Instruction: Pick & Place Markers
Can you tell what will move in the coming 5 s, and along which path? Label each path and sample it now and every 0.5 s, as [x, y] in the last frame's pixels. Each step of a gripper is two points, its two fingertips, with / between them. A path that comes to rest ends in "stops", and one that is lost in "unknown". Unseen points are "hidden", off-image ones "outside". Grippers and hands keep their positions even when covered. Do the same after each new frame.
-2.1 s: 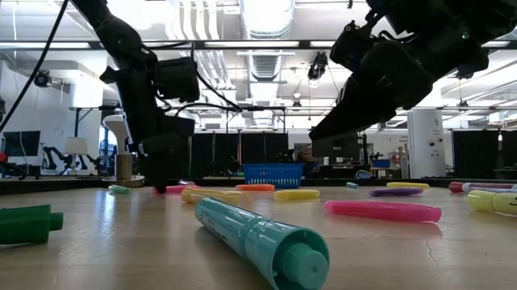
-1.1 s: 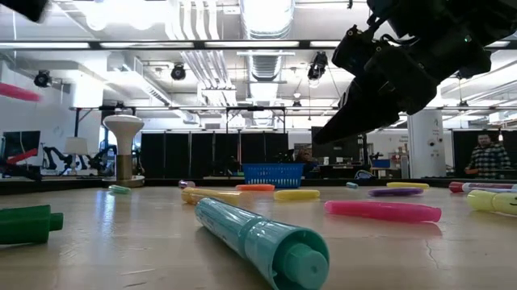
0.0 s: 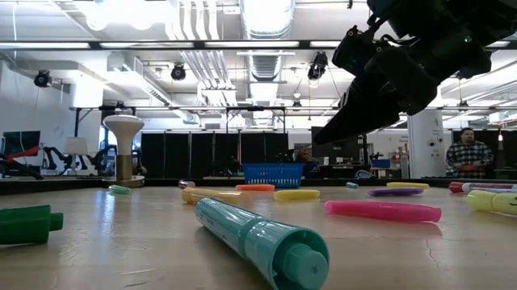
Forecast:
robot's left gripper: outside outside outside [51, 109]/[51, 109] [221, 99]/[221, 99] [191, 114]/[191, 114] [192, 121]/[192, 121] [189, 134]/[189, 134] [192, 130]/[192, 130] [198, 123]/[198, 123] [198, 124]/[198, 124]
robot's right gripper: [315, 142]/[315, 142] [315, 143]/[315, 143] [315, 143]/[315, 143] [309, 133]/[309, 133] [329, 118]/[329, 118] [369, 125]/[368, 129] [312, 150]/[306, 154] [297, 191]/[291, 188] [291, 191]/[288, 189] [289, 192]/[286, 190] [280, 187]/[274, 183]

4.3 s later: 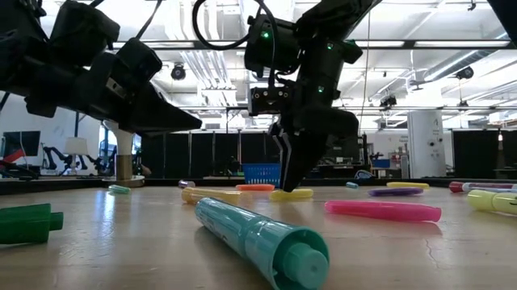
slim yellow highlighter: [291, 194] [289, 194] [288, 194] [286, 193] [286, 193] [283, 183] [263, 130] [272, 45] [267, 5] [267, 6] [267, 10]
robot's left gripper: [197, 124]/[197, 124] [198, 124]/[198, 124] [198, 124]/[198, 124] [197, 127]/[197, 127] [202, 131]/[201, 130] [203, 130]/[203, 129] [209, 110]/[209, 109] [238, 65]/[238, 64] [260, 21]/[260, 18] [264, 33]/[264, 32] [258, 49]/[258, 49]
robot's right gripper: [289, 191]/[286, 190] [284, 189]/[279, 186] [274, 185]/[271, 182] [279, 192]/[276, 191] [276, 193]/[275, 193] [279, 202]/[278, 201] [251, 120]/[251, 122] [267, 32]/[265, 36] outside outside outside

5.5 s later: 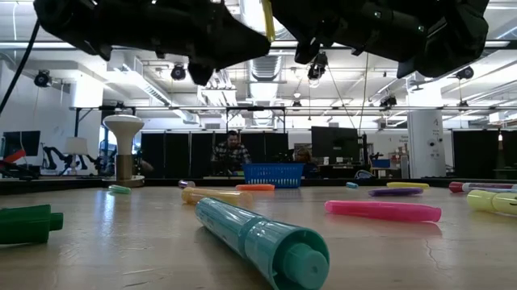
slim yellow highlighter: [267, 12] [272, 8] [276, 3] [277, 2] [275, 3] [225, 26] [105, 73] hidden hidden hidden hidden
robot's left gripper: [266, 50]/[268, 44] [267, 12]/outside [270, 14]/outside [278, 3]/outside outside [244, 32]/[244, 29] [49, 81]/[46, 76] outside outside outside outside
robot's right gripper: outside outside outside outside outside outside [293, 29]/[292, 37] [300, 43]/[299, 49] [305, 53]/[303, 58] stops

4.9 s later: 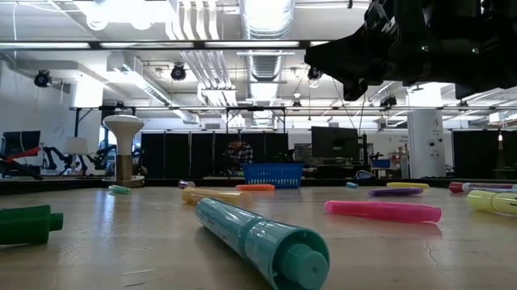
robot's left gripper: outside outside outside outside outside outside outside outside [72, 66]/[67, 60] [189, 95]/[189, 95] [215, 89]/[215, 89]
robot's right gripper: [305, 54]/[304, 58] [306, 54]/[305, 58] [306, 54]/[305, 58] [303, 48]/[302, 52] [303, 47]/[302, 51] [304, 46]/[302, 50] [304, 46]/[302, 50] [304, 46]/[302, 50] [303, 46]/[302, 50] [302, 44]/[301, 48] [302, 52]/[301, 56]

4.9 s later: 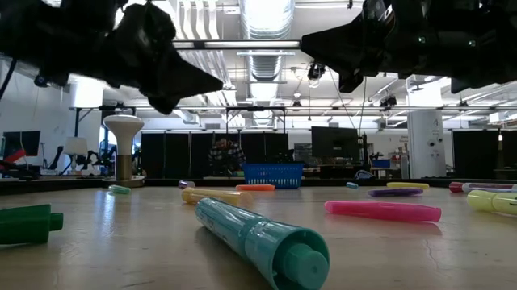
thick pale yellow highlighter: [509, 203] [509, 203] [509, 203] [509, 203] [502, 201] [455, 157] hidden hidden hidden hidden hidden
robot's left gripper: [220, 86]/[220, 86] [217, 97]/[217, 97] [219, 99]/[219, 99] [219, 100]/[219, 100] [218, 101]/[218, 101] [217, 108]/[217, 108] [214, 119]/[214, 119] [208, 130]/[208, 130] stops
robot's right gripper: [301, 42]/[300, 46] [366, 121]/[365, 124] [470, 132]/[476, 141] [486, 194]/[496, 193] [480, 211]/[487, 208] [433, 167]/[435, 168] [278, 116]/[280, 115] [259, 135]/[260, 134] [254, 163]/[254, 161] [255, 166]/[256, 163] [265, 148]/[266, 146]

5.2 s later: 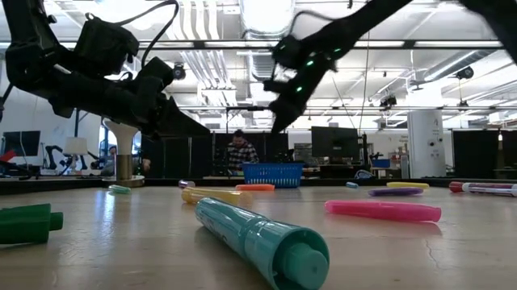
pink highlighter: [383, 211] [383, 211] [383, 211] [383, 211] [383, 211] [383, 211] [383, 211] [376, 208] [348, 177] [303, 118] [276, 94]
robot's left gripper: [206, 133]/[206, 133] [206, 133]/[206, 133] [213, 128]/[213, 128] [207, 147]/[207, 147] [181, 134]/[175, 131] [190, 120]/[173, 117] [220, 136]/[216, 133] [217, 130]/[217, 130] [231, 108]/[230, 101] [234, 94]/[231, 85] [233, 91]/[230, 81]
robot's right gripper: [271, 135]/[271, 135] [303, 97]/[303, 97] [353, 81]/[353, 81] [352, 96]/[353, 98] [337, 127]/[338, 128] [344, 129]/[343, 135] [420, 180]/[411, 191] [409, 219]/[404, 215] [383, 193]/[381, 192] [311, 109]/[311, 110] [300, 103]/[300, 104]

